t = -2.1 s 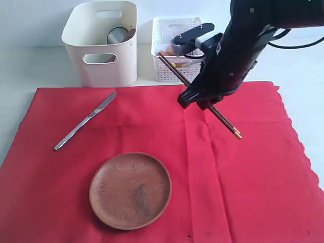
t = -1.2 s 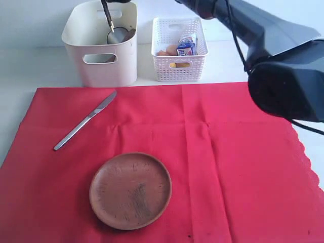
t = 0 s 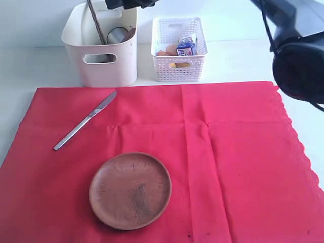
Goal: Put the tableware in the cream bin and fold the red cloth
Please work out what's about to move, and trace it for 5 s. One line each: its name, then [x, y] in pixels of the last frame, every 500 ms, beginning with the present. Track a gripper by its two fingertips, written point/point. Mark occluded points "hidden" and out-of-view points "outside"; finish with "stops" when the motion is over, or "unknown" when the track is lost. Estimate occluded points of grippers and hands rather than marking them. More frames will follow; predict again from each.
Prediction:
round brown plate: [130, 190] [130, 190] [130, 190] [130, 190] [130, 190] [130, 190] [130, 190] [130, 190] [130, 190] [127, 192] [116, 174]
robot's right gripper: [106, 3]/[123, 4] outside outside outside [109, 113]/[109, 113] [162, 169]/[162, 169] [164, 158]/[164, 158] [157, 166]/[176, 162] [146, 177]/[166, 169] [152, 176]/[158, 174] [149, 156]/[152, 155]

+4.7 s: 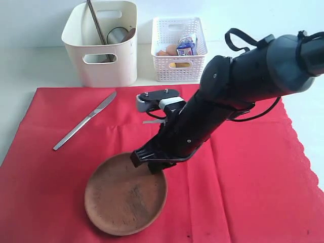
round brown plate: [126, 194] [109, 160] [70, 31] [91, 15] [96, 29] [102, 44] [103, 47] hidden [103, 47] stops
robot's right gripper: [151, 169]/[156, 167] [136, 135]/[140, 134] [105, 24]/[108, 26] [119, 11]/[122, 13] [120, 13]/[130, 19] [110, 20]/[125, 28] outside [71, 67]/[79, 54] [73, 122]/[79, 99] [77, 132]/[84, 105] [87, 125]/[88, 117]

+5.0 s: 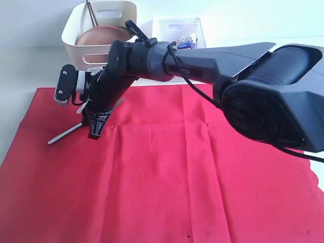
silver table knife: [87, 121] [87, 121] [88, 121] [88, 121] [88, 122] [95, 130] [96, 127] [92, 108] [90, 72] [97, 44] [119, 37]
robot's right gripper: [87, 125]/[88, 117] [103, 93]/[103, 93] [87, 116]/[87, 116] [86, 127]/[85, 109] [80, 136]/[83, 116] [89, 136]/[89, 130] [87, 126]/[88, 122] [81, 110]/[82, 105] [85, 75]/[86, 71] outside outside

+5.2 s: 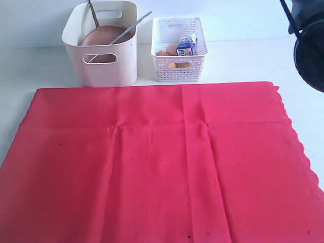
round brown plate: [106, 46] [99, 48] stops
silver table knife: [119, 37] [116, 43] [122, 44] stops
red scalloped cloth: [160, 167] [160, 167] [160, 167] [160, 167] [160, 167] [160, 167] [160, 167] [159, 167] [151, 167] [141, 166] [161, 163]
robot's left gripper: outside outside outside outside outside outside [24, 98]/[52, 94] [56, 119]/[85, 121] [67, 119]/[69, 119] [68, 93]/[70, 93] [181, 72]/[182, 74]
robot's right gripper: outside outside [200, 32]/[200, 32] [267, 78]/[268, 78] [272, 104]/[272, 104] [271, 107]/[271, 107] [265, 119]/[265, 119] [264, 123]/[264, 123] [264, 124]/[264, 124] [263, 143]/[264, 143] [287, 73]/[287, 73]

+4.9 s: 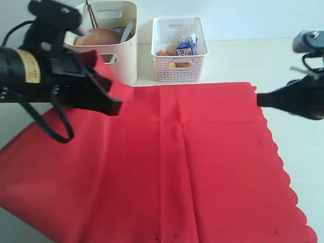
red scalloped cloth: [151, 162] [201, 168] [213, 168] [213, 168] [213, 168] [213, 168] [214, 168] [215, 168] [216, 168] [217, 168] [217, 164]
robot's left gripper: [155, 69]/[157, 70] [257, 110]/[259, 111] [286, 125]/[299, 138] [247, 86]/[272, 115] [190, 151]/[191, 152] [292, 181]/[293, 182] [254, 149]/[254, 150] [259, 185]/[260, 186] outside [226, 156]/[226, 156] [263, 57]/[263, 58]
robot's right gripper: [276, 95]/[277, 95] outside outside [320, 33]/[321, 33] [321, 33]/[321, 33] [321, 33]/[321, 33] outside stops

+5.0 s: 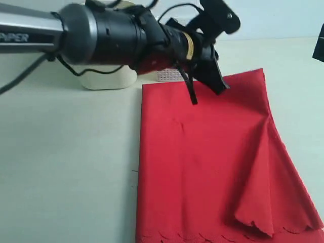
red scalloped cloth: [217, 164] [218, 166] [218, 166] [224, 166] [257, 164] [282, 162] [287, 159] [293, 154] [299, 147] [305, 142] [305, 143]
robot's left gripper: [263, 57]/[263, 58] [244, 130]/[244, 130] [210, 82]/[210, 82] [171, 77]/[172, 77] [169, 80]/[169, 80] [166, 87]/[167, 87] [166, 86]/[167, 87] [150, 104]/[151, 105] [156, 99]/[156, 100] stops
robot's right gripper: [323, 30]/[323, 30] [323, 30]/[323, 30] [258, 127]/[258, 127] [230, 162]/[230, 162] [286, 156]/[286, 156] [284, 129]/[284, 129] [248, 141]/[248, 141] [283, 118]/[283, 118] [241, 128]/[241, 128] [273, 109]/[273, 109] [301, 121]/[301, 121]

